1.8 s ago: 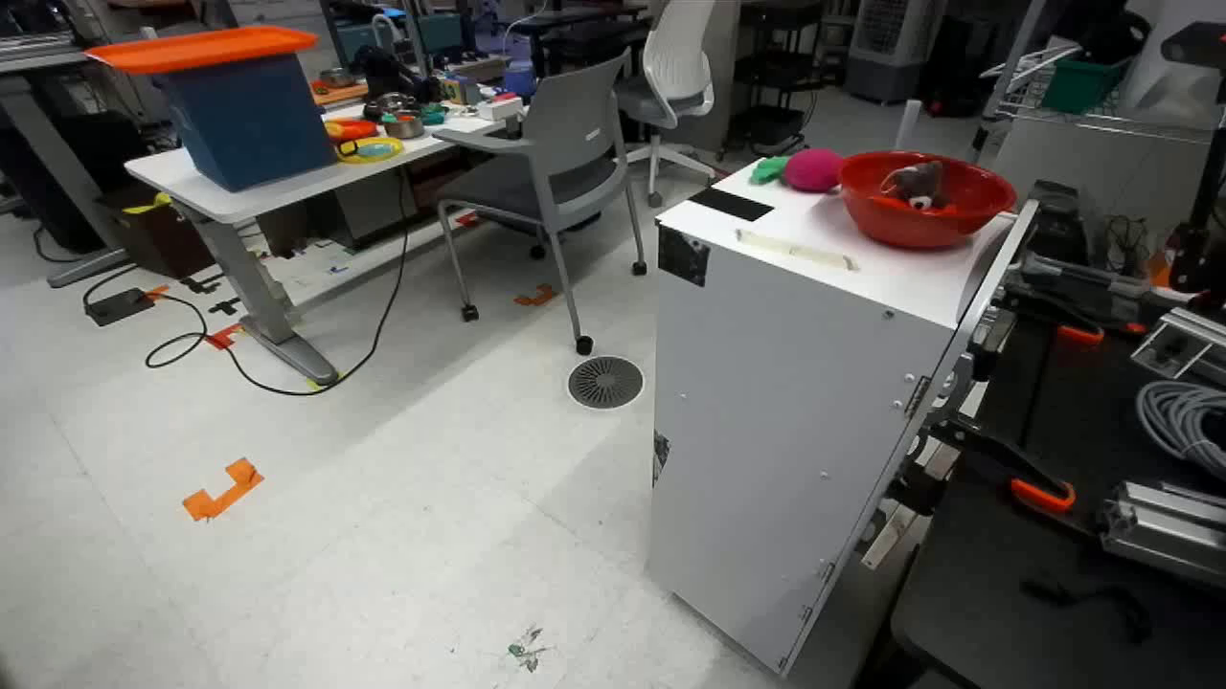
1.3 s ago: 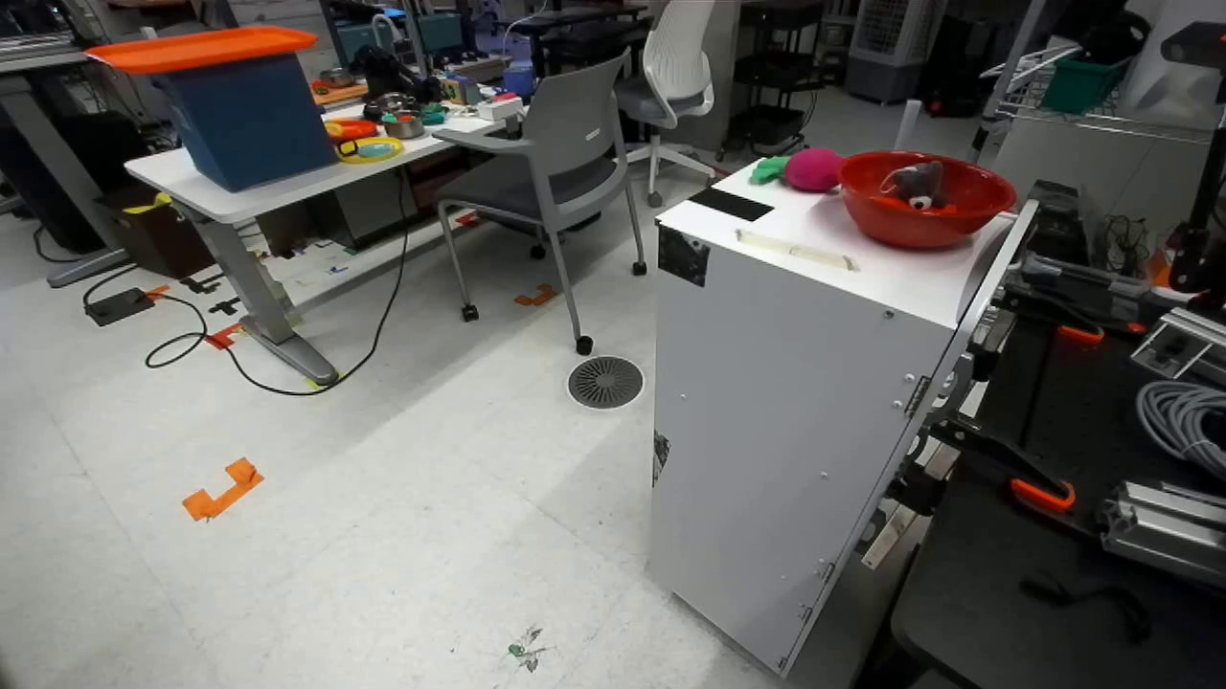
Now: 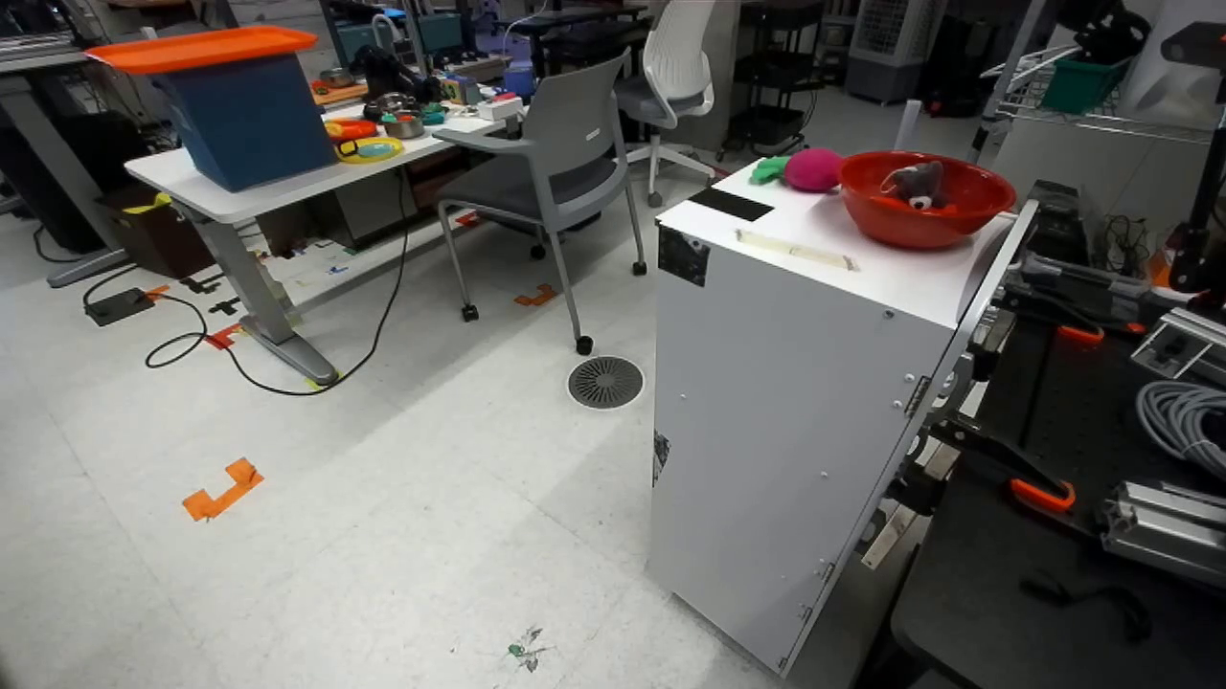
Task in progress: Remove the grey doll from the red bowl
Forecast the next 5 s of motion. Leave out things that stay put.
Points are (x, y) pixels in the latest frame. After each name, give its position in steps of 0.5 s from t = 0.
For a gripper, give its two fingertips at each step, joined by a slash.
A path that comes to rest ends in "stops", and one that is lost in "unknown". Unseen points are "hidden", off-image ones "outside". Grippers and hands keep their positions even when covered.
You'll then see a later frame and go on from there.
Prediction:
black robot gripper: outside outside outside outside outside outside outside (992, 65)/(953, 46) (981, 98)/(946, 72) (974, 131)/(942, 100) (970, 140)/(942, 107)

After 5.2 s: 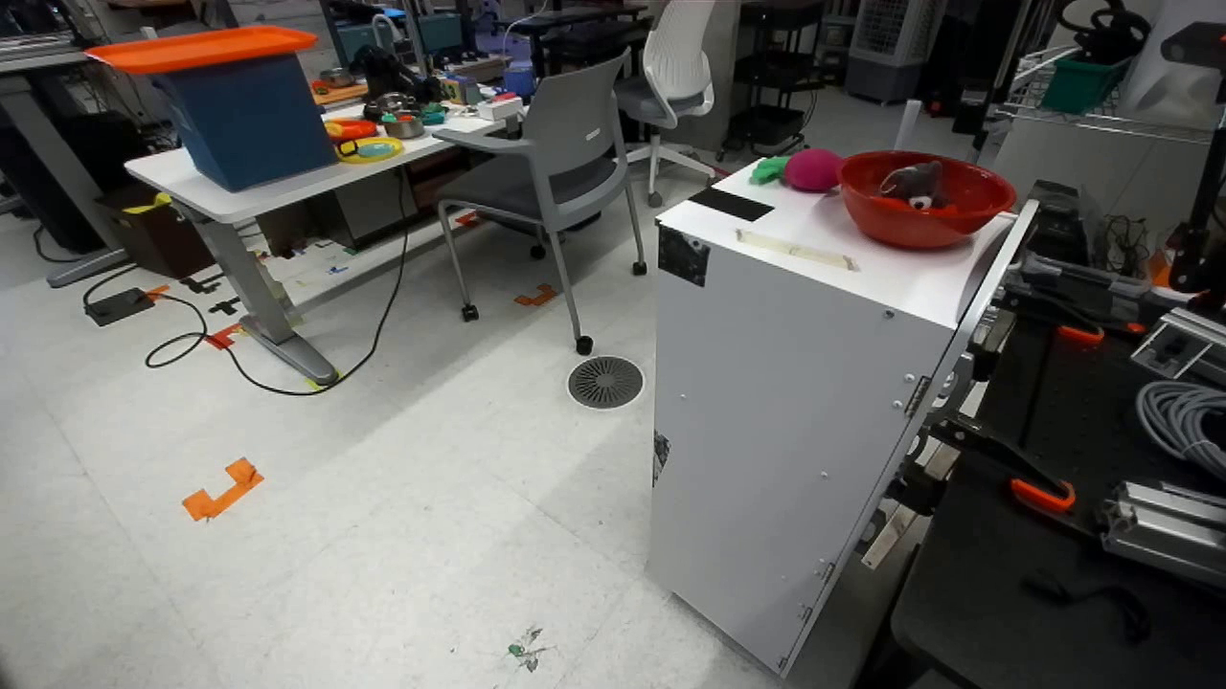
black robot gripper: (965, 134)/(939, 103) (929, 109)/(919, 84) (927, 120)/(921, 93) (931, 136)/(927, 107) (957, 156)/(947, 122) (967, 151)/(956, 119) (960, 148)/(950, 116) (922, 137)/(922, 108) (923, 153)/(924, 123) (924, 168)/(926, 138) (925, 184)/(928, 152)

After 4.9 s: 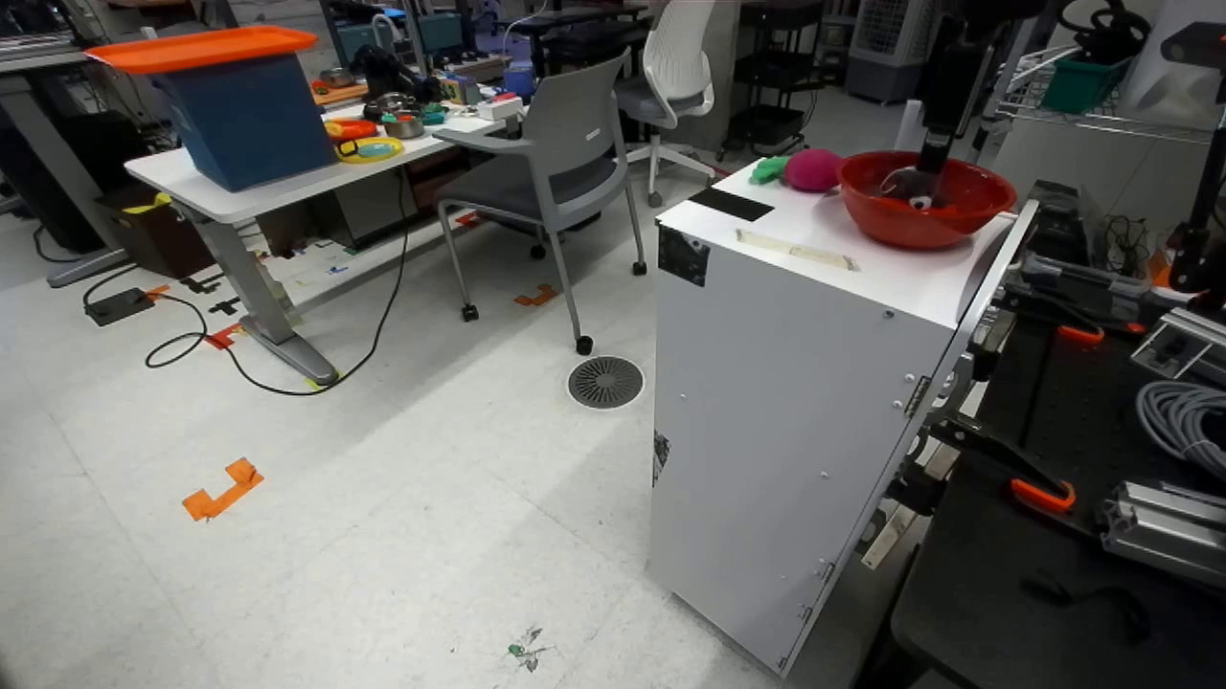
grey plush doll: (916, 186) (916, 186) (916, 185) (916, 183) (913, 177) (913, 155) (952, 129) (992, 103) (1027, 83) (1032, 74) (985, 65)
black robot gripper: (925, 180)/(927, 149) (924, 192)/(929, 161) (926, 192)/(930, 172) (929, 189)/(931, 178) (929, 182)/(931, 171) (928, 159)/(930, 148) (966, 134)/(966, 123) (1004, 108)/(1002, 98) (1039, 89)/(1035, 79) (1044, 80)/(1040, 70) (998, 75)/(989, 59)

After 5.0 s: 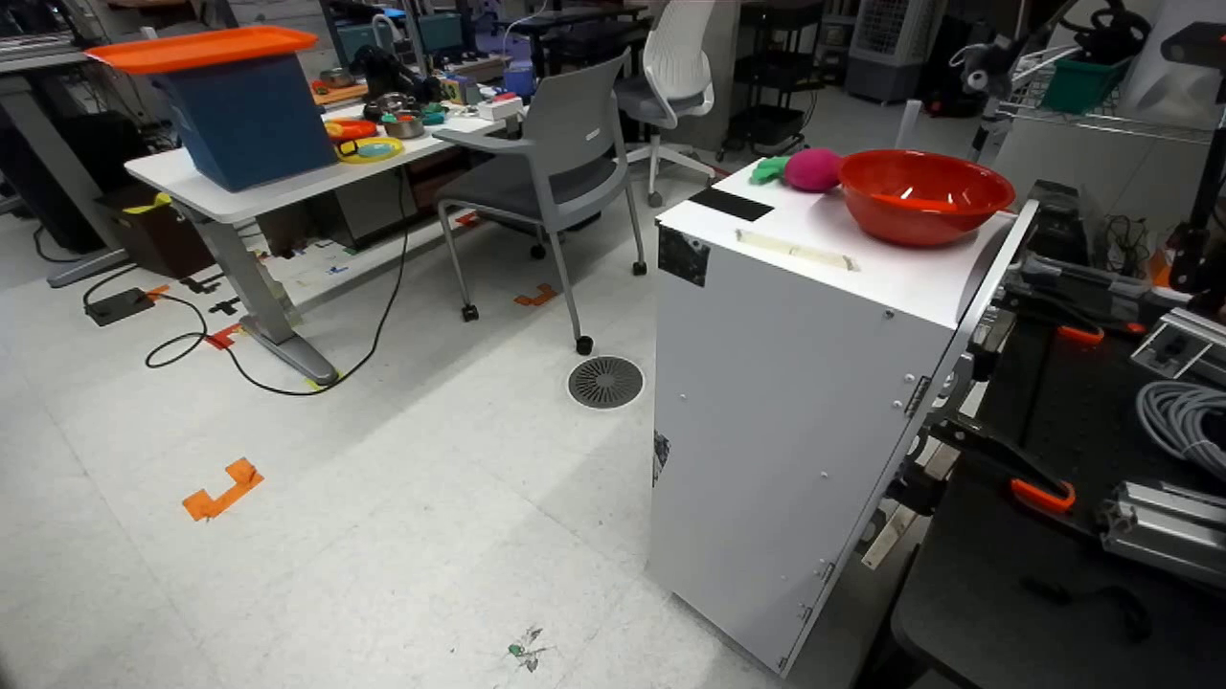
black robot gripper: (998, 75)/(989, 59) (946, 82)/(936, 54) (937, 85)/(927, 57) (930, 97)/(922, 66) (954, 107)/(943, 76) (973, 105)/(960, 75) outside outside outside outside outside

